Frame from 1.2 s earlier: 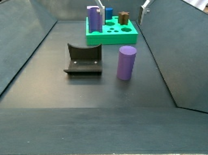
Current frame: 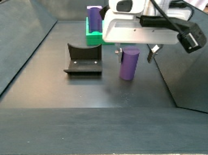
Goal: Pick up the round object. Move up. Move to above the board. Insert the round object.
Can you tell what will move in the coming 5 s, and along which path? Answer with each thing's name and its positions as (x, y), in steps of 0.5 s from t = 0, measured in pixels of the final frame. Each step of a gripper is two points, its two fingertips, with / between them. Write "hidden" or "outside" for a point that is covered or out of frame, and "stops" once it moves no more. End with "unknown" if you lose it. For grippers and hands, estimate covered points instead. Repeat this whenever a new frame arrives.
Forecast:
purple cylinder: (129, 63) (134, 63) (135, 61) (136, 55) (138, 46) (144, 32) (150, 17) hidden hidden hidden hidden
gripper: (121, 61)/(147, 61) (128, 61)/(140, 61) (130, 60)/(141, 60) (129, 58)/(141, 58) (131, 44)/(144, 45) (138, 28)/(151, 28) (145, 6)/(160, 7) outside outside outside outside

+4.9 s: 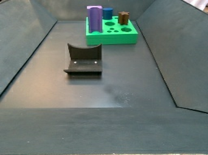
purple cylinder: hidden hidden hidden hidden (109, 1) (109, 5) (111, 10) (111, 12) (111, 13) (110, 15) (110, 19)
gripper: outside outside outside outside outside outside (106, 6)/(114, 6) (108, 9)/(115, 10) (107, 10)/(114, 10) (107, 12)/(114, 12) (106, 19)/(114, 19)

